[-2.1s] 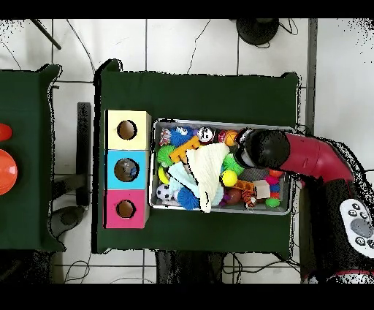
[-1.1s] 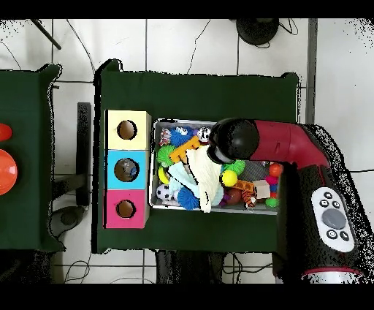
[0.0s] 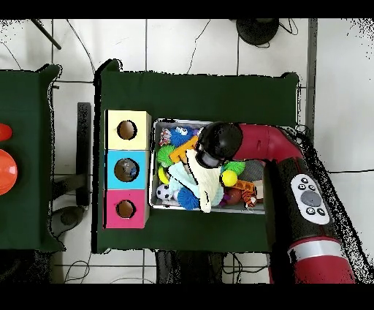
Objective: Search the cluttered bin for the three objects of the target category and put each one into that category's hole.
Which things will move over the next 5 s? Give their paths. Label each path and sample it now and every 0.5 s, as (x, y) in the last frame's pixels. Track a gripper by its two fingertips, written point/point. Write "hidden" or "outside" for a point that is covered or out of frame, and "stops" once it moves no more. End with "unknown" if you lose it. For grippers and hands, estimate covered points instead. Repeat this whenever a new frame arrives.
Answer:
cream cloth: (207, 170) (207, 170) (207, 170) (207, 171) (207, 171) (207, 171) (210, 172) (221, 174) (238, 174) (242, 175) (242, 175)
robot gripper: (206, 140)/(198, 157) (202, 145)/(194, 162) (199, 150)/(192, 166) (197, 154)/(190, 170) (195, 155)/(189, 170) (193, 156)/(187, 170) (198, 157)/(192, 171) (217, 160)/(211, 174) (244, 163)/(239, 177) stops

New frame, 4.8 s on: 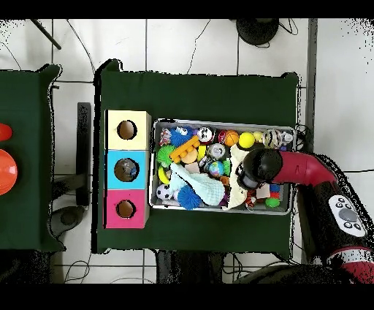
cream cloth: (242, 175) (242, 175) (243, 175) (245, 175) (250, 175) (262, 174) (269, 172) (272, 172) stops
robot gripper: (245, 163)/(239, 177) (244, 162)/(239, 176) (247, 163)/(241, 177) (252, 163)/(246, 177) (257, 162)/(251, 176) (270, 162)/(264, 177) (274, 164)/(268, 181) (267, 169)/(262, 186) (253, 174)/(247, 192) (228, 177)/(223, 195) (206, 178)/(201, 196)

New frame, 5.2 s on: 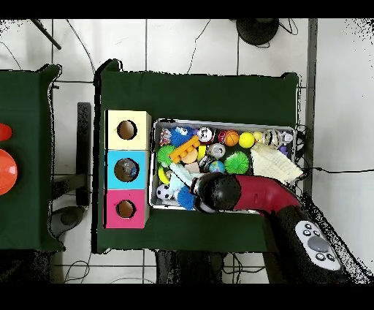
light blue cloth: (198, 185) (198, 185) (198, 185) (198, 184) (201, 183) (208, 176) (215, 170) (220, 167) (228, 164) (235, 162) (237, 162)
blue spiky ball: (189, 197) hidden hidden hidden hidden (212, 184) (215, 183) (220, 181) (229, 178) (239, 175) (240, 175)
robot gripper: (198, 178)/(193, 196) (186, 182)/(182, 199) (183, 184)/(179, 199) (186, 184)/(183, 199) (194, 180)/(190, 195) (207, 175)/(203, 189) (219, 169)/(215, 184) (229, 164)/(224, 179) (238, 160)/(233, 175) (246, 158)/(241, 172) (246, 155)/(240, 170)

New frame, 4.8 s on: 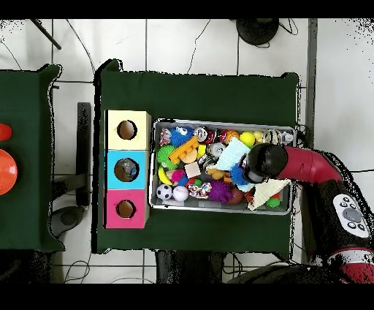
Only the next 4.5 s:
robot gripper: (248, 157)/(243, 171) (243, 153)/(238, 169) (233, 149)/(227, 166) (217, 145)/(211, 163) (202, 144)/(197, 162) (194, 144)/(189, 162) (193, 141)/(189, 158) (198, 132)/(194, 148) (201, 126)/(197, 142) (202, 125)/(198, 141)

